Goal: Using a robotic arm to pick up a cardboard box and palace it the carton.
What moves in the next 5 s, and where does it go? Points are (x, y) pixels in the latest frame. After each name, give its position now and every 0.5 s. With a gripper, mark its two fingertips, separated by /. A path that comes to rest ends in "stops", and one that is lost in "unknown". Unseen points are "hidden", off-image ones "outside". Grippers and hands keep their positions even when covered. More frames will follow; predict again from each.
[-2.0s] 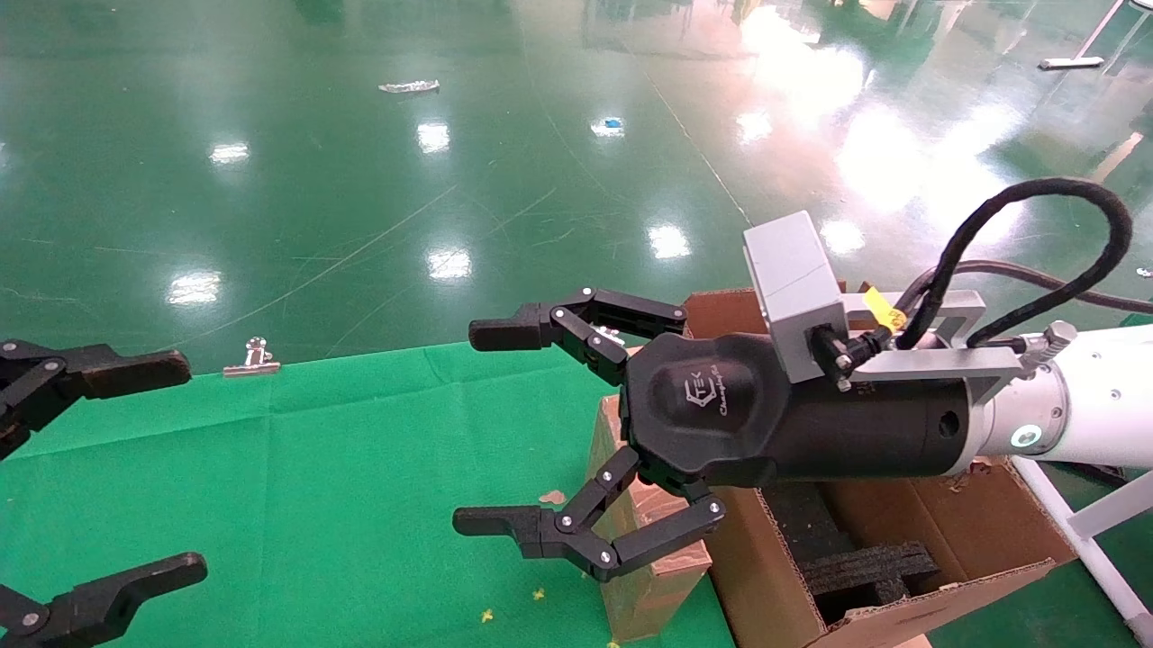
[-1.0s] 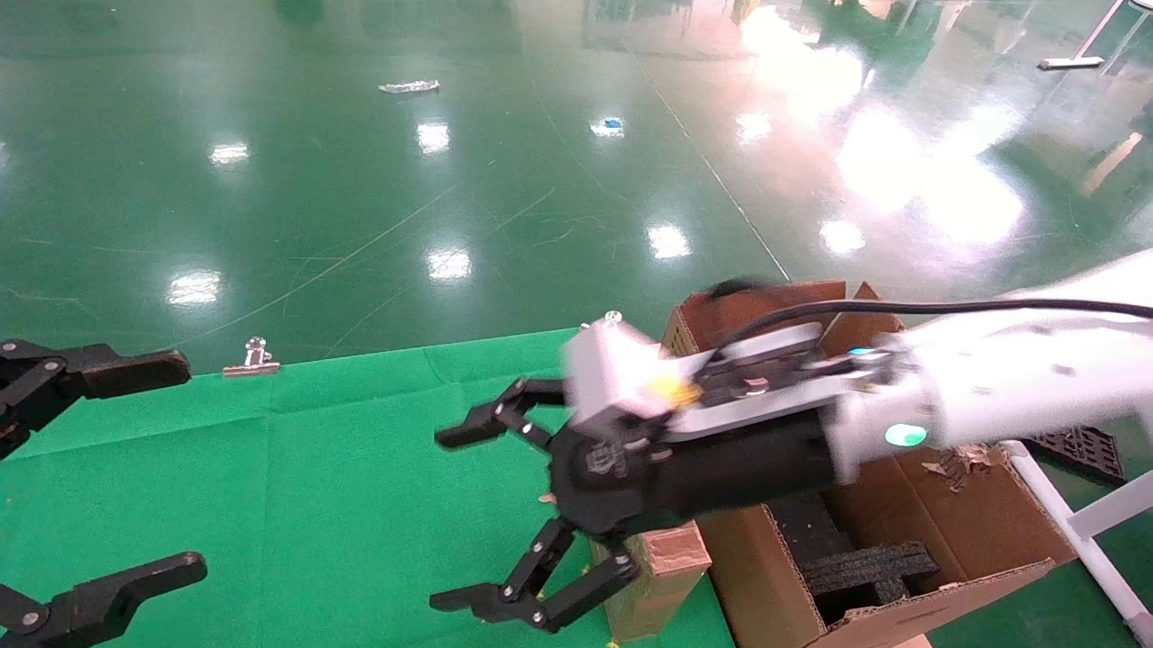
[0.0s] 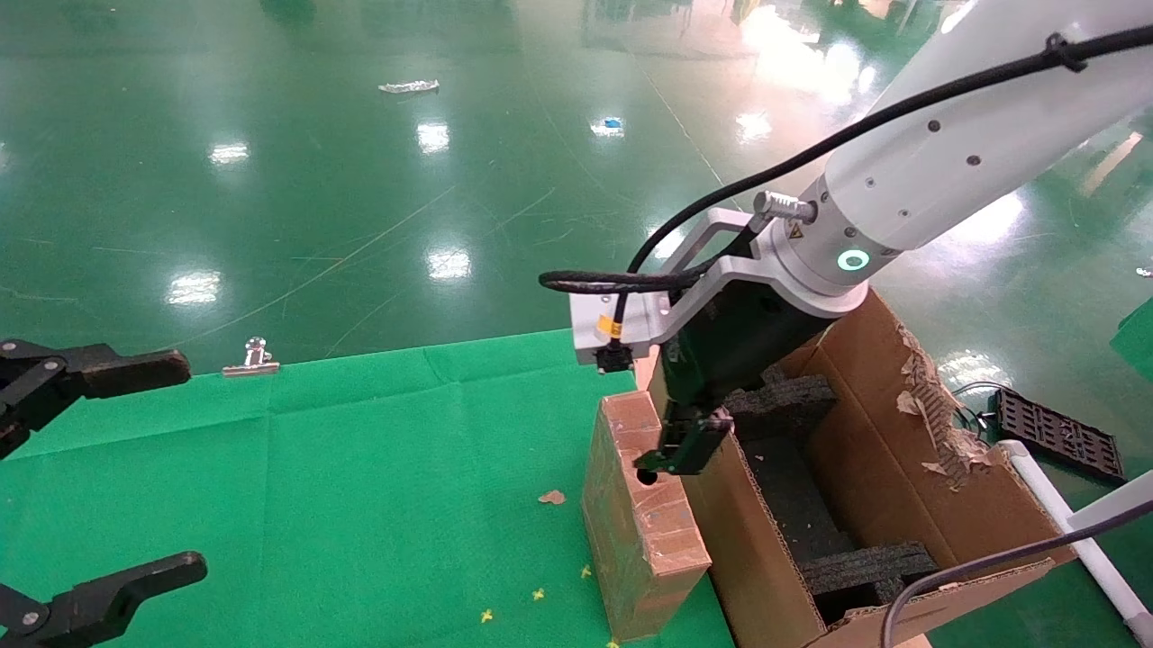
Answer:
small brown cardboard box: (643, 517) (643, 517) (643, 517) (643, 517) (645, 516) (648, 515) (658, 392) (718, 252) (826, 359) (908, 448) (889, 463)
robot's left gripper: outside/(40, 454) outside/(40, 454) outside/(40, 454) outside/(40, 454) outside/(42, 456) (70, 625)/(63, 468) (95, 570)/(90, 501) (99, 541)/(98, 525) (99, 538)/(99, 528) (99, 551)/(96, 516) (87, 593)/(81, 486)
robot's right gripper: (628, 485)/(613, 400) (660, 531)/(645, 444) (632, 497)/(672, 435) (610, 522)/(666, 477) (618, 529)/(670, 486) (635, 536)/(671, 506) (641, 419)/(655, 407) (791, 249)/(803, 242) (905, 374)/(918, 370) (921, 443)/(934, 440) (887, 481)/(900, 478)

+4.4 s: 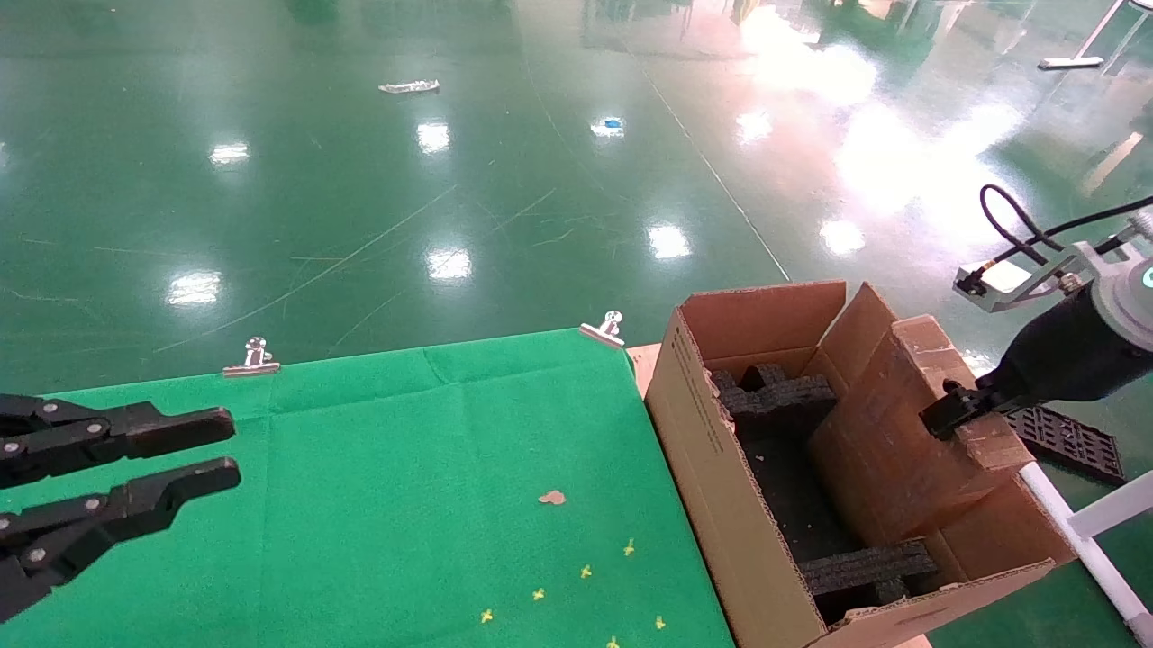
small brown cardboard box: (912, 445) (893, 460) (874, 475) (859, 484) (846, 489) (836, 493) stops
robot's left gripper: (99, 545)/(97, 521) (91, 582)/(86, 492) (65, 634)/(57, 465) outside/(41, 455) stops
robot's right gripper: (922, 434)/(935, 431) (895, 475)/(907, 472) (871, 492)/(882, 488) (872, 490)/(886, 485) (866, 479)/(897, 469) (841, 396)/(889, 377) (815, 243)/(869, 218) (702, 259)/(744, 227) (579, 329)/(610, 283) (506, 392)/(529, 319) (479, 477)/(490, 357)

